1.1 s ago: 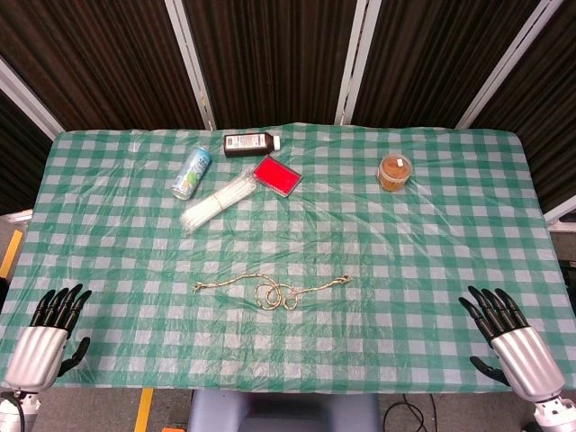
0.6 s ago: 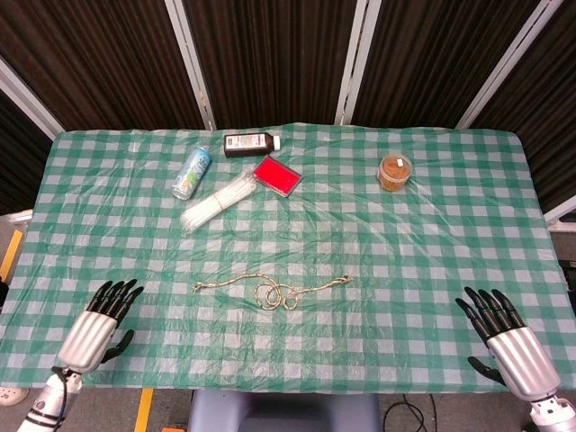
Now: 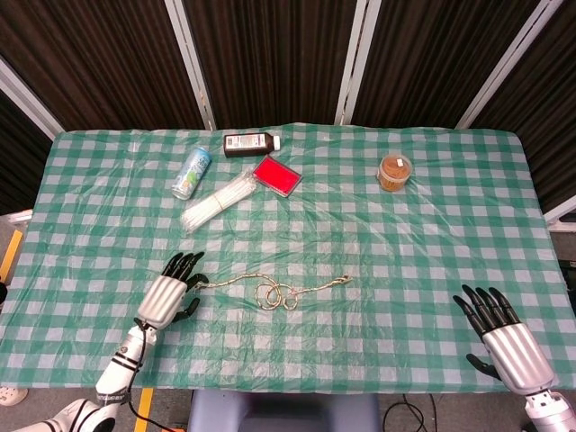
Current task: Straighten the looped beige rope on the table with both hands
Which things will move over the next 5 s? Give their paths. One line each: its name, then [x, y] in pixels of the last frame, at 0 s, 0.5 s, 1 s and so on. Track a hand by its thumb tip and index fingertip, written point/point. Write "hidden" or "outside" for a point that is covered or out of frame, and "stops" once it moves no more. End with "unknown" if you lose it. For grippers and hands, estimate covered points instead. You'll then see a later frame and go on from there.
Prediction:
beige rope: [273, 290] [273, 290] [272, 290] [271, 291] [268, 292] [266, 294] [265, 294] [265, 294] [267, 291] [272, 284] [296, 277]
left robot hand: [198, 300]/[207, 281] [204, 290]/[210, 278] [203, 288]/[208, 283] [198, 288]/[202, 285] [191, 294]/[195, 291] [186, 298]/[190, 295] [184, 298]/[188, 295] [184, 298]/[188, 295] [173, 295]/[178, 292] [150, 290]/[154, 286] [134, 287]/[138, 283]
right robot hand: [467, 355]/[453, 297] [469, 354]/[456, 293] [469, 353]/[456, 293] [465, 353]/[451, 294] [417, 332]/[402, 293] [363, 300]/[351, 282] [335, 283]/[328, 273] [334, 283]/[328, 275] [352, 277]/[347, 270] [394, 260]/[391, 255] [455, 264]/[453, 258]

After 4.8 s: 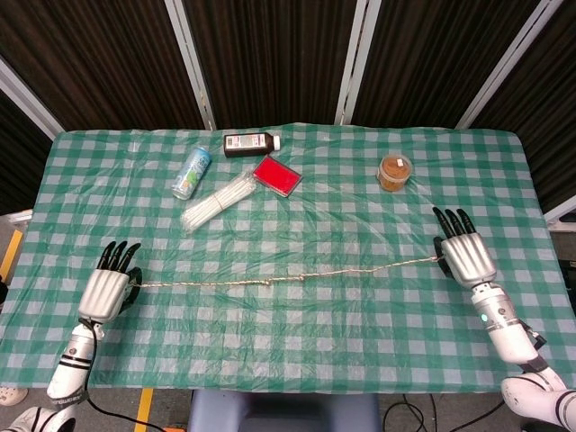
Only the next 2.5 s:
beige rope: [289, 278] [308, 276] [309, 284] stops
left robot hand: [135, 287]/[139, 283] [132, 286]/[136, 283] [143, 290]/[147, 286] [141, 296]/[142, 273] [114, 313]/[117, 269] [85, 347]/[86, 299]
right robot hand: [440, 261]/[438, 256] [478, 268]/[476, 263] [473, 277]/[472, 272] [478, 286]/[472, 255] [481, 302]/[479, 248] [491, 340]/[490, 284]

